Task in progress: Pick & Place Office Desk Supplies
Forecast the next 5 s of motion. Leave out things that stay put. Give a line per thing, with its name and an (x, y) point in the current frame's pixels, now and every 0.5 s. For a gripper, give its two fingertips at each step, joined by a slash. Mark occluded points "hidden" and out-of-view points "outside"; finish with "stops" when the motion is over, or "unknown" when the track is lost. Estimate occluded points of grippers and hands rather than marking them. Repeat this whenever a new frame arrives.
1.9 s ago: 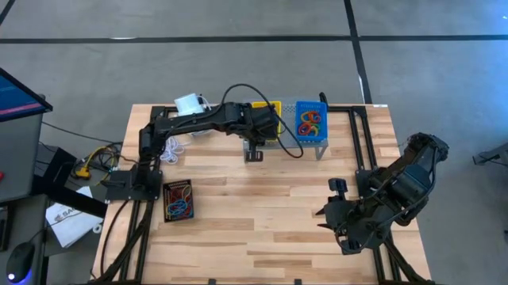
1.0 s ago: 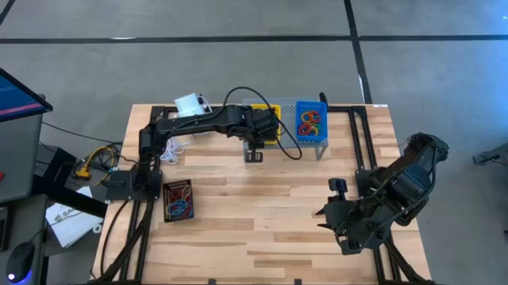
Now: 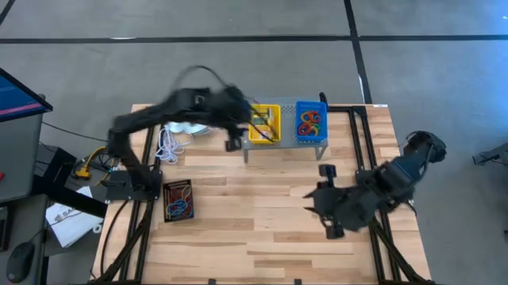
yellow basket of stationery: (264, 123) (264, 123) (264, 123) (264, 123) (265, 123) (266, 123) (269, 123) (271, 122) (275, 121) (279, 121) (280, 121)
robot's left gripper: (248, 121)/(249, 131) (211, 118)/(213, 127) (201, 137)/(202, 144) (202, 139)/(203, 145) stops
robot's right gripper: (306, 209)/(305, 200) (261, 161)/(261, 161) (227, 129)/(227, 129) (231, 124)/(231, 124) (238, 126)/(238, 126) (244, 125)/(244, 125) (247, 124)/(247, 124) (250, 120)/(250, 120) (254, 119)/(254, 119) stops

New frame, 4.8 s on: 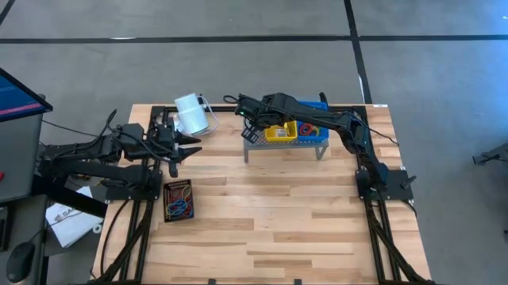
black basket of rubber bands: (179, 200) (179, 200) (179, 200) (179, 200) (179, 200) (179, 200) (179, 200) (179, 197) (178, 195) (184, 181) (203, 149)
robot's left gripper: (202, 141)/(203, 147) (202, 146)/(202, 153) (200, 196)/(197, 202) (189, 221)/(187, 227) (186, 217)/(185, 226) (186, 212)/(185, 225) (190, 215)/(189, 226) (188, 215)/(188, 221) (184, 215)/(184, 215) (191, 204)/(191, 204) (206, 173)/(206, 173)
robot's right gripper: (259, 120)/(259, 120) (254, 117)/(255, 116) (286, 132)/(290, 126) (295, 162)/(298, 155) (299, 174)/(302, 166) (302, 180)/(305, 172) stops

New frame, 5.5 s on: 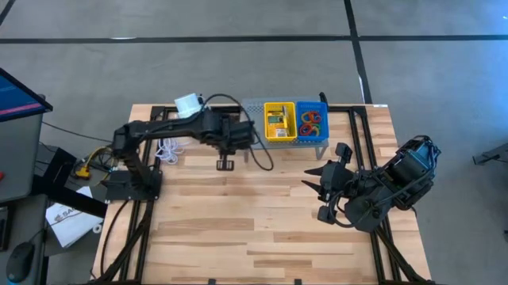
black basket of rubber bands: (225, 127) (242, 124) (247, 123) (249, 124) stops
robot's left gripper: (231, 147)/(231, 148) (246, 145)/(246, 145) (253, 144)/(253, 144) (255, 144)/(255, 145) (258, 146)/(258, 146) (259, 146)/(259, 146) (260, 145)/(260, 146) (263, 145)/(263, 146) stops

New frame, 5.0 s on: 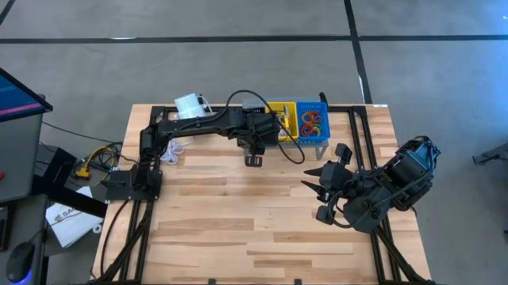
yellow basket of stationery: (282, 121) (282, 121) (282, 121) (282, 121) (285, 121) (290, 120) stops
blue basket of colored rings: (313, 121) (313, 121) (313, 121) (313, 121) (316, 121) (321, 122) stops
robot's left gripper: (264, 144)/(263, 149) (264, 142)/(263, 152) (264, 143)/(262, 153) (259, 150)/(257, 157) (258, 148)/(255, 153) (256, 147)/(256, 148) (256, 143)/(254, 147) (254, 138)/(252, 143) (253, 135)/(250, 144) (251, 130)/(248, 141) (239, 108)/(239, 120)
robot's right gripper: (301, 181)/(304, 173) (301, 181)/(304, 173) (301, 181)/(304, 173) (301, 181)/(304, 173) (301, 181)/(304, 173) (301, 181)/(304, 173) (301, 179)/(303, 171) (301, 179)/(304, 171) (301, 179)/(303, 171) (300, 176)/(302, 168) (294, 158)/(296, 152)

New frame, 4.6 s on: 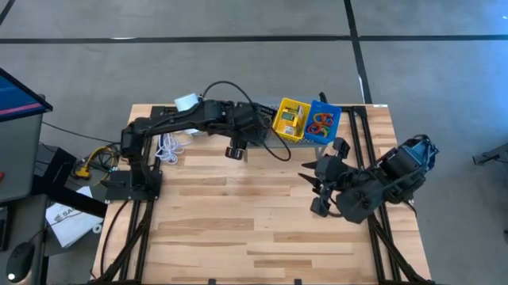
robot's left gripper: (250, 129)/(248, 140) (235, 103)/(236, 115) (223, 89)/(227, 99) (214, 94)/(218, 104) (219, 95)/(223, 102) (221, 95)/(224, 102) (221, 97)/(224, 104) (221, 97)/(224, 104) (220, 99)/(224, 106) (220, 99)/(224, 106) (218, 106)/(221, 113)
robot's right gripper: (299, 174)/(302, 166) (293, 155)/(295, 150) (298, 126)/(298, 125) (318, 107)/(318, 107) (337, 110)/(337, 110) (347, 111)/(347, 111) (346, 114)/(346, 114) (342, 115)/(342, 115) (339, 112)/(339, 112) (334, 110)/(334, 110) (331, 109)/(331, 109)

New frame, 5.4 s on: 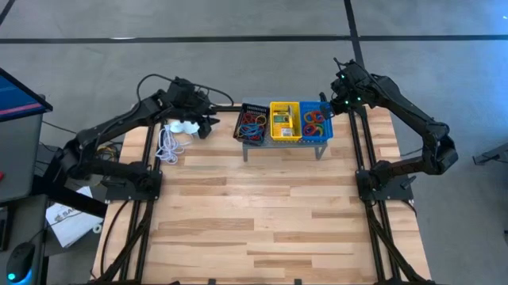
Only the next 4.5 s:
robot's left gripper: (217, 114)/(219, 121) (227, 126)/(229, 133) (234, 130)/(235, 137) (237, 130)/(237, 138) (238, 132)/(239, 139) (223, 125)/(224, 134) (188, 134)/(189, 144) (195, 146)/(195, 155) (196, 139)/(199, 148) (195, 137)/(199, 146)
robot's right gripper: (330, 109)/(330, 109) (330, 110)/(330, 110) (331, 111)/(331, 111) (331, 111)/(331, 111) (330, 112)/(330, 112) (342, 108)/(342, 108) (373, 132)/(373, 132) (365, 141)/(365, 141) (363, 134)/(363, 134) (355, 128)/(355, 128)

